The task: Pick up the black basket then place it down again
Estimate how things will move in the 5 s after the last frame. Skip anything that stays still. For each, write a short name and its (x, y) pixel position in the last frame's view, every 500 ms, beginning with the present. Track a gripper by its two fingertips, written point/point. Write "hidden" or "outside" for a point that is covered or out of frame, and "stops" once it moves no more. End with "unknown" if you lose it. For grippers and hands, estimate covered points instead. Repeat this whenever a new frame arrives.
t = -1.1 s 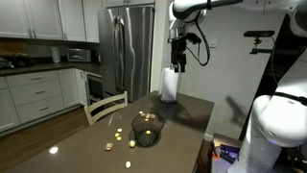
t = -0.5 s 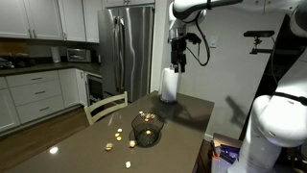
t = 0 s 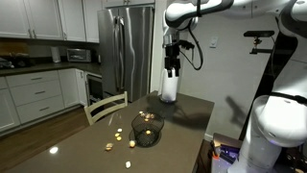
black wire basket: (147, 129) (147, 129) (147, 129) (147, 129) (147, 129) (147, 131) (141, 129) (133, 125) (124, 124) (114, 124) (109, 121)
small yellow food piece: (148, 132) (148, 132) (148, 132) (148, 132) (148, 133) (147, 134) (142, 133) (136, 131) (127, 130) (117, 130) (112, 129)
gripper: (177, 77)/(171, 78) (165, 88)/(158, 91) (160, 101)/(155, 105) (160, 115)/(156, 118) (157, 118)/(155, 119) (153, 119)/(153, 119) (151, 116)/(151, 116) (145, 114)/(145, 114) (140, 117)/(140, 117) (133, 121)/(133, 121) (119, 119)/(118, 118)

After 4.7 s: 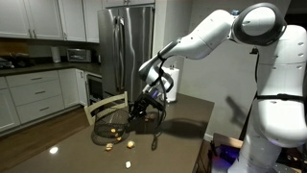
black wire basket: (111, 124) (109, 120) (106, 116) (106, 114) (113, 114) (117, 115) (122, 118) (128, 123) (132, 124) (135, 123) (135, 123)
small yellow food piece: (113, 130) (111, 128) (109, 125) (110, 124) (116, 124) (122, 125) (126, 127) (132, 131) (136, 131) (138, 132) (139, 131)
gripper: (129, 122)/(129, 121) (116, 117)/(115, 116) (117, 115)/(117, 115) (121, 116)/(121, 116) (127, 118)/(126, 117) (130, 117)/(129, 117) (135, 121)/(135, 120) (140, 124)/(140, 124) (144, 124)/(144, 124) (147, 125)/(146, 125) (148, 127)/(147, 125)

